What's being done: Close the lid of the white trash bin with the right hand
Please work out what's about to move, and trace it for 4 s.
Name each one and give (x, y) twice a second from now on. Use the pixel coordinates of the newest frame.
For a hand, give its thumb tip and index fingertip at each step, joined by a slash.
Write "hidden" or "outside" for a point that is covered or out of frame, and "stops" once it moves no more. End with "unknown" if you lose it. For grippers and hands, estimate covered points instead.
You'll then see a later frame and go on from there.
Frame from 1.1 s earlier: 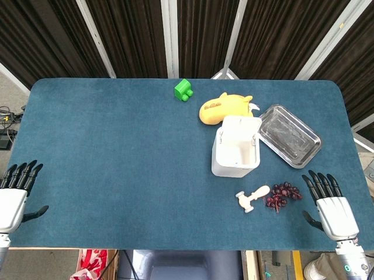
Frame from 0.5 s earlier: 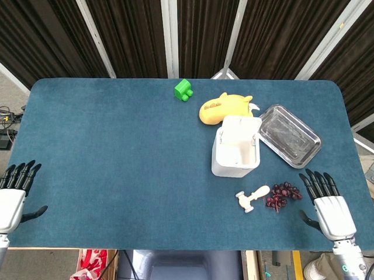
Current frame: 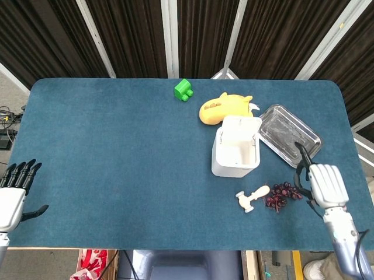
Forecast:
white trash bin lid: (241, 128) (241, 128) (241, 128) (240, 130) (240, 137) (239, 143) (239, 146) stops
right robot hand: (297, 173)/(295, 142) (274, 136)/(268, 111) (252, 131)/(246, 108) (248, 138)/(240, 122) (245, 150)/(235, 137) (246, 162)/(236, 150) (249, 170)/(239, 157) (250, 172)/(240, 159) (262, 173)/(255, 148)

